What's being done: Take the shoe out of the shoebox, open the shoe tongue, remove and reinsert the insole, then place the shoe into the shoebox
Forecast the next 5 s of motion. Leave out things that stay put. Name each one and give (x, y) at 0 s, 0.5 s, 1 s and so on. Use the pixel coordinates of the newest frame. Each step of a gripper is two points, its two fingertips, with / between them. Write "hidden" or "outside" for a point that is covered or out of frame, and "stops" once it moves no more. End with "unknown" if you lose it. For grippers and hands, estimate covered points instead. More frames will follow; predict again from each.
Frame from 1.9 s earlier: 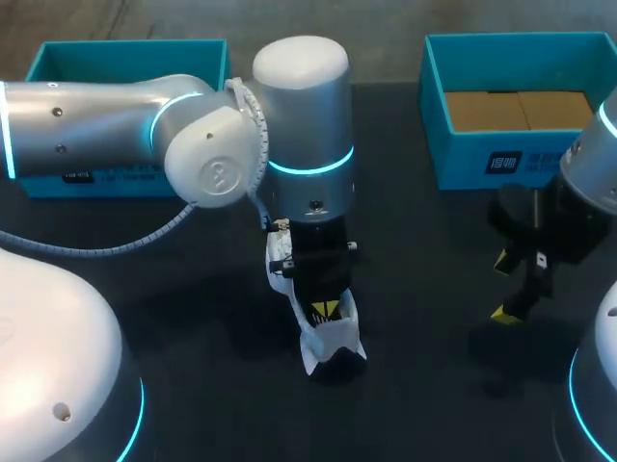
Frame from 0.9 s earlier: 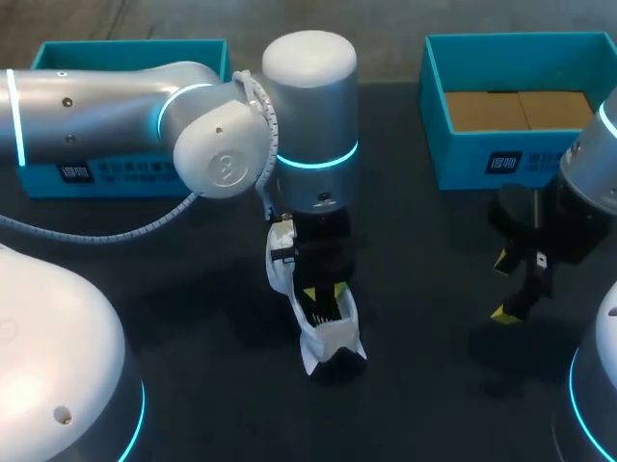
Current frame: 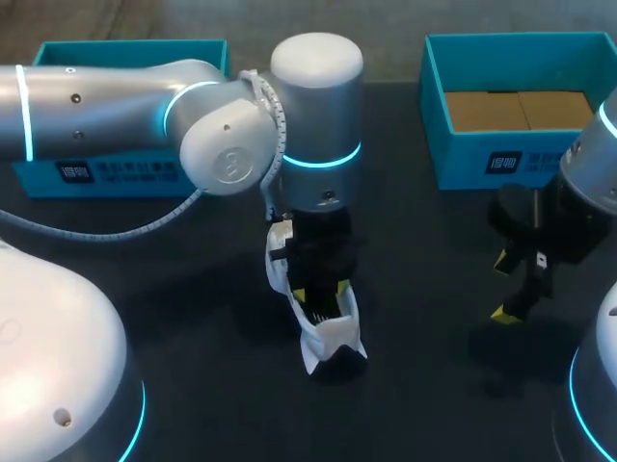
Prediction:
robot's left gripper: (333, 289)/(304, 296) (336, 286)/(288, 298) (346, 293)/(294, 305) (345, 290)/(293, 303) (342, 277)/(292, 292) (342, 262)/(290, 277) (336, 257)/(282, 271) (320, 241)/(280, 255) (312, 241)/(300, 245) (315, 271)/(307, 274) (321, 270)/(312, 272)

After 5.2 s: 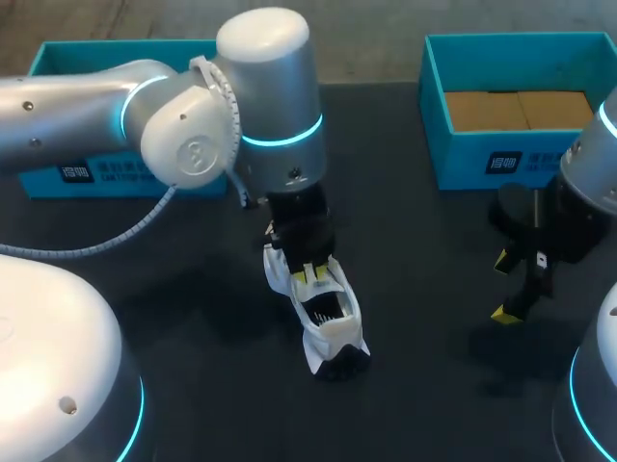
robot's left gripper: (315, 278)/(305, 281) (328, 272)/(315, 276) (321, 257)/(289, 276) (325, 250)/(277, 280) (322, 256)/(284, 297) (307, 273)/(292, 318) (322, 291)/(334, 333) (329, 308)/(351, 351) (332, 319)/(352, 360) (332, 335)/(353, 377) (336, 338)/(357, 379)

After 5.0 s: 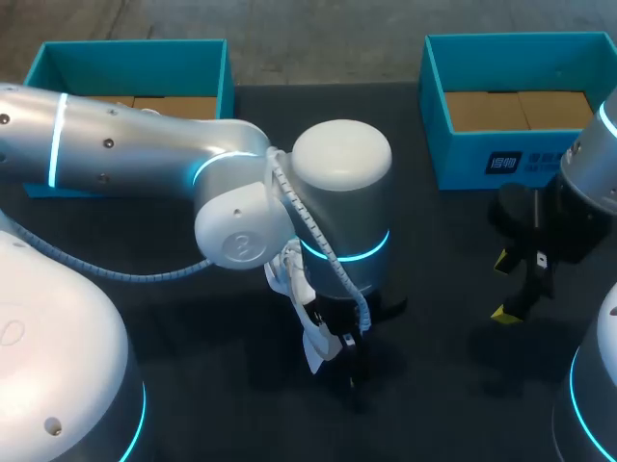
white and beige sneaker: (314, 299) (315, 299) (311, 292) (312, 269) (302, 220) (287, 162) (252, 102) (223, 67) (224, 67) (224, 67) (204, 40)
robot's left gripper: (336, 338)/(357, 379) (340, 346)/(351, 366) (343, 350)/(347, 358) (340, 330)/(344, 338) (324, 281)/(327, 288) (295, 208)/(295, 215) (242, 127)/(242, 133) (216, 97)/(215, 102) (216, 97)/(215, 102) (215, 96)/(215, 101) (196, 66)/(195, 72)

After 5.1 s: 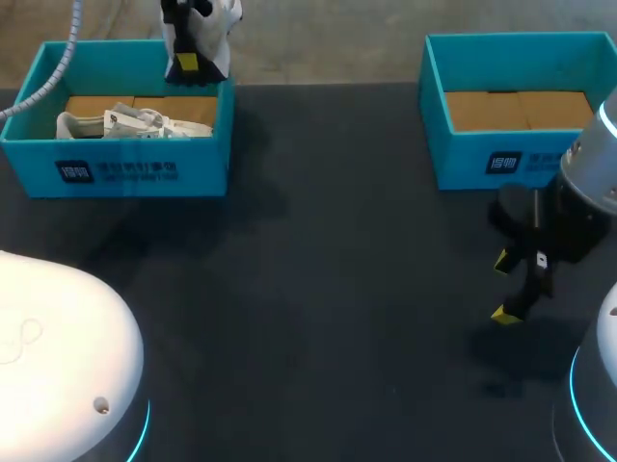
white and beige sneaker: (200, 35) (160, 15) (129, 10) (104, 13) (106, 14) (114, 16) (121, 19) (116, 19) (111, 19) (110, 29) (105, 49)
robot's left gripper: (190, 60)/(189, 66) (149, 27)/(148, 32) (111, 25)/(109, 28) (79, 33)/(76, 37) (78, 34)/(75, 38) (64, 36)/(57, 39) (57, 38)/(48, 40) (39, 28)/(30, 29) (34, 27)/(25, 28) (34, 37)/(25, 37) (33, 51)/(24, 50)

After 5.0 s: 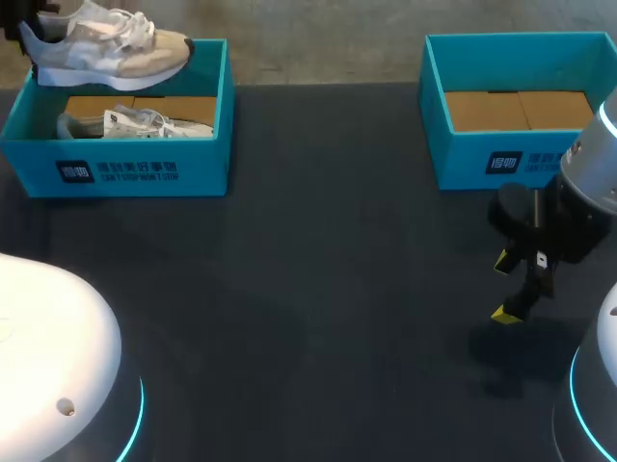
white and beige sneaker: (105, 49) (111, 55) (116, 54) (124, 61) (131, 74) (138, 82) (143, 89) (143, 96) stops
robot's left gripper: (33, 51)/(24, 50) (38, 60)/(30, 59) (45, 53)/(36, 52) (57, 64)/(48, 63) (63, 74)/(55, 73) (73, 87)/(65, 86) (78, 95)/(70, 94) (77, 100)/(69, 99) (82, 101)/(73, 100) (89, 98)/(62, 96) (98, 79)/(60, 80)

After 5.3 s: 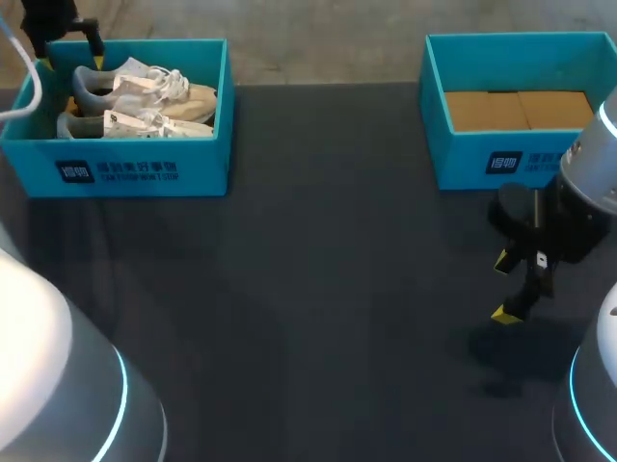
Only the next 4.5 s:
robot's left gripper: (97, 65)/(56, 66) (83, 50)/(39, 51) (74, 56)/(29, 57) (65, 82)/(18, 82) (67, 113)/(19, 110) (76, 120)/(30, 118) (84, 125)/(40, 122) (84, 134)/(44, 131) (89, 144)/(50, 141) (88, 150)/(52, 146)

